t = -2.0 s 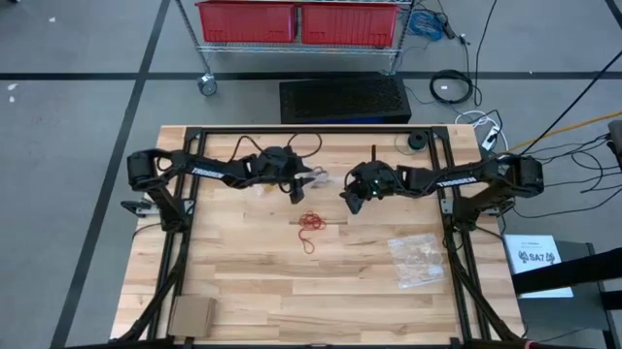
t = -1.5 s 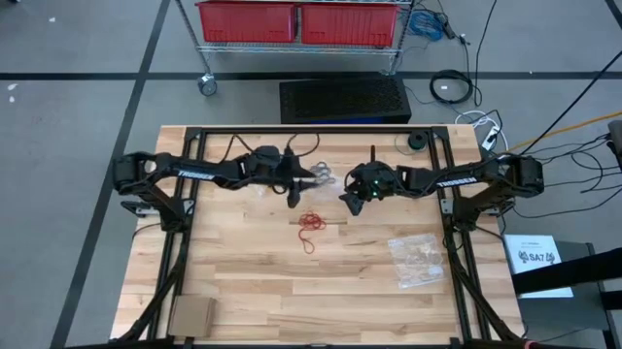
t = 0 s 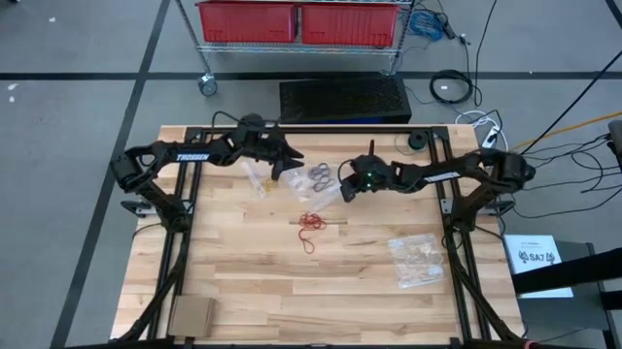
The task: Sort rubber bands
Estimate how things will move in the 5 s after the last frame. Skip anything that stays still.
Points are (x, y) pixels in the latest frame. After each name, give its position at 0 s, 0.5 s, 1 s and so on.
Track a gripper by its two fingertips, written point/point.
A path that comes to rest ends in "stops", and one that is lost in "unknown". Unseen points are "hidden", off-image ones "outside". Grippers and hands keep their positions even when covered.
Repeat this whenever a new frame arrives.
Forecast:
clear bag with black rubber bands: (314, 185) (325, 185) (334, 177) (340, 173) (340, 173) (334, 177) (344, 191) (344, 191) (343, 191) (339, 175) (329, 174)
robot's right gripper: (341, 182)/(341, 182) (339, 172)/(339, 172) (350, 152)/(351, 151) (358, 180)/(368, 175) (359, 175)/(370, 175) (357, 172)/(358, 171) (347, 160)/(347, 160) (347, 178)/(354, 173) (348, 176)/(349, 176) (343, 164)/(343, 164) (338, 166)/(338, 166)

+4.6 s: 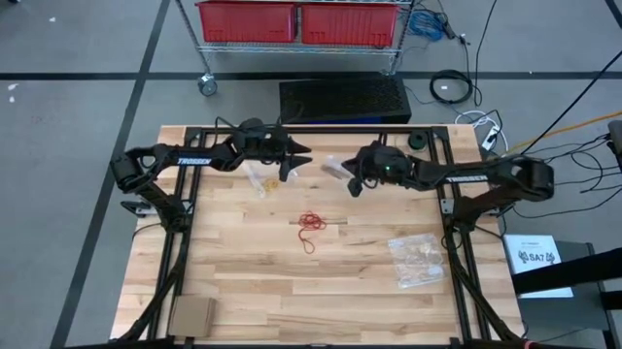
clear bag with black rubber bands: (337, 170) (328, 174) (327, 174) (326, 174) (325, 174) (323, 175) (321, 174) stops
robot's left gripper: (311, 152)/(312, 160) (316, 156)/(317, 164) (317, 157)/(319, 165) (322, 159)/(323, 167) (323, 162)/(323, 163) (323, 165)/(323, 165) (322, 165)/(322, 165) (322, 164)/(322, 164) (320, 159)/(320, 159) stops
robot's right gripper: (342, 164)/(342, 164) (338, 166)/(338, 166) (337, 167)/(337, 167) (336, 168)/(336, 168) (337, 168)/(337, 166) (329, 167)/(331, 160) (323, 163)/(324, 162) (327, 166)/(327, 165) (333, 172)/(334, 171) (342, 178)/(343, 177) (352, 184)/(352, 184)

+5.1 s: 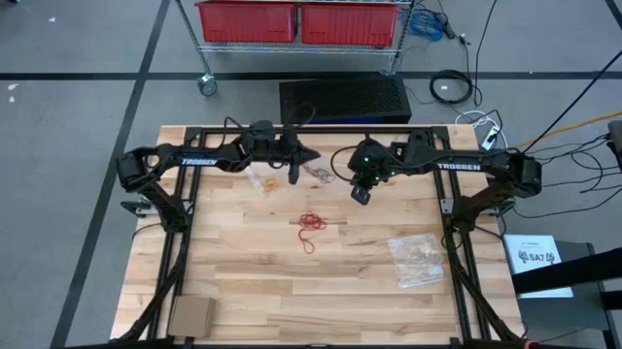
empty clear zip bag: (416, 260) (416, 260) (416, 260) (416, 260) (406, 249) (387, 228) (364, 201) (362, 202) (359, 201) (353, 194) (337, 188)
robot's left gripper: (319, 154)/(319, 154) (312, 147)/(314, 150) (309, 142)/(313, 150) (306, 146)/(310, 155) (302, 149)/(305, 159) (299, 147)/(303, 156) (294, 146)/(298, 155) (294, 148)/(298, 157) (295, 151)/(299, 160) (303, 157)/(304, 167) (315, 179)/(313, 190)
robot's right gripper: (352, 184)/(352, 183) (356, 183)/(359, 176) (385, 209)/(386, 205) (400, 253)/(400, 253) (404, 264)/(404, 264) (371, 220)/(371, 220) (361, 212)/(361, 210) (355, 221)/(356, 214) (348, 221)/(348, 221) (347, 207)/(347, 207) (341, 197)/(341, 197)

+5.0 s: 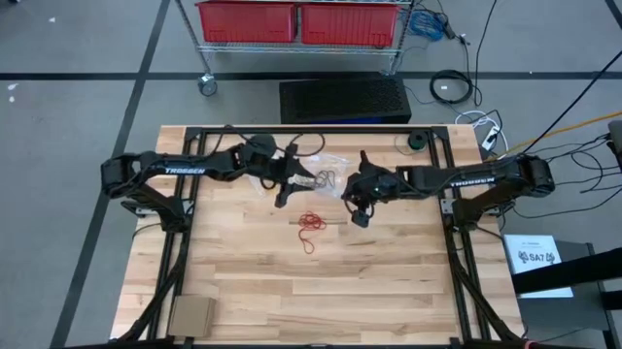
robot's left gripper: (314, 177)/(313, 188) (323, 182)/(321, 193) (327, 183)/(326, 189) (327, 184)/(326, 184) (326, 184)/(326, 184) (326, 183)/(326, 183) (326, 180)/(326, 180) (325, 175)/(325, 175) stops
robot's right gripper: (342, 197)/(342, 197) (338, 193)/(338, 193) (337, 191)/(337, 191) (336, 190)/(336, 190) (333, 184)/(336, 176) (330, 185)/(331, 183) (337, 188)/(337, 188) (350, 200)/(350, 200) (359, 206)/(359, 205) (351, 193)/(353, 188) (343, 184)/(343, 184)

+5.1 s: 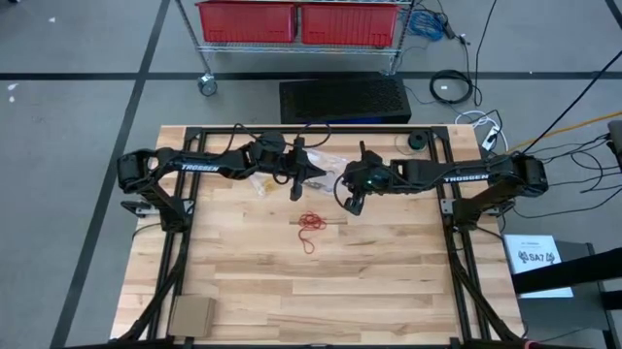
empty clear zip bag: (330, 181) (328, 180) (328, 180) (328, 180) (328, 180) (330, 180) (330, 181) (329, 182) (328, 181) (325, 177) (312, 176)
robot's left gripper: (325, 174)/(325, 174) (325, 174)/(325, 174) (326, 175)/(326, 175) (328, 176)/(328, 176) (329, 175)/(329, 175) (334, 174)/(334, 174) (334, 174)/(334, 174) (331, 170)/(331, 170) (331, 170)/(331, 170) (325, 164)/(325, 164) (301, 157)/(301, 157)
robot's right gripper: (342, 183)/(342, 183) (332, 187)/(332, 187) (327, 189)/(327, 189) (327, 184)/(332, 178) (328, 184)/(330, 180) (320, 181)/(320, 181) (321, 183)/(328, 174) (326, 188)/(334, 176) (336, 183)/(343, 169) (347, 180)/(354, 166) (329, 228)/(331, 215)

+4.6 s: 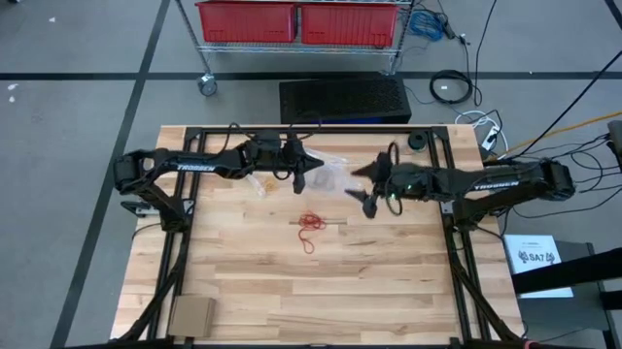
empty clear zip bag: (325, 176) (309, 176) (294, 175) (287, 174) (287, 174) (288, 178) (289, 184) stops
red rubber band: (306, 240) hidden hidden hidden hidden (301, 208) (305, 193) (307, 185) stops
robot's left gripper: (323, 163)/(323, 163) (297, 159)/(297, 159) (284, 162)/(284, 162) (278, 163)/(278, 163) (278, 163)/(278, 163) (279, 165)/(279, 165) (282, 179)/(282, 179) stops
robot's right gripper: (345, 189)/(351, 173) (325, 233)/(328, 221) (299, 244)/(306, 231) (295, 237)/(302, 229) (300, 234)/(301, 234) (300, 225)/(300, 225) (310, 189)/(310, 189) (311, 187)/(311, 187) stops

